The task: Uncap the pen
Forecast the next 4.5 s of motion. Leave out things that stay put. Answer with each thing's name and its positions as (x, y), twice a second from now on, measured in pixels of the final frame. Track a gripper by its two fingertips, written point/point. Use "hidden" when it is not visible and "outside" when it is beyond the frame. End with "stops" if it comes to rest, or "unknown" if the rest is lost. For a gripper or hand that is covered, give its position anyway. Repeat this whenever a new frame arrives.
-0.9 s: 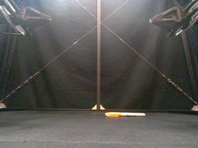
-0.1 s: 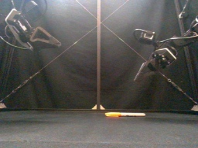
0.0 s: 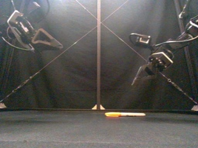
white marker pen body: (127, 115) (127, 115) (127, 115) (119, 98) (111, 81) (106, 67) (102, 58) (103, 57) (105, 57) (107, 58)
orange pen cap: (113, 115) (113, 115) (113, 115) (105, 96) (97, 77) (92, 62) (88, 53) (84, 50) (78, 48) (72, 47)
robot's left gripper: (62, 43)/(62, 43) (65, 50)/(65, 50) (66, 51)/(65, 49) (66, 51)/(65, 49) (71, 48)/(70, 38) (81, 53)/(82, 43) (86, 54)/(88, 44) (90, 52)/(92, 46) (86, 52)/(87, 48) (72, 46)/(72, 41)
robot's right gripper: (133, 80)/(133, 80) (126, 100)/(125, 99) (132, 110)/(131, 108) (132, 112)/(132, 112) (117, 81)/(116, 82) (109, 59)/(108, 61) (107, 54)/(106, 56) (106, 53)/(105, 55) (107, 54)/(106, 56) (112, 53)/(111, 55)

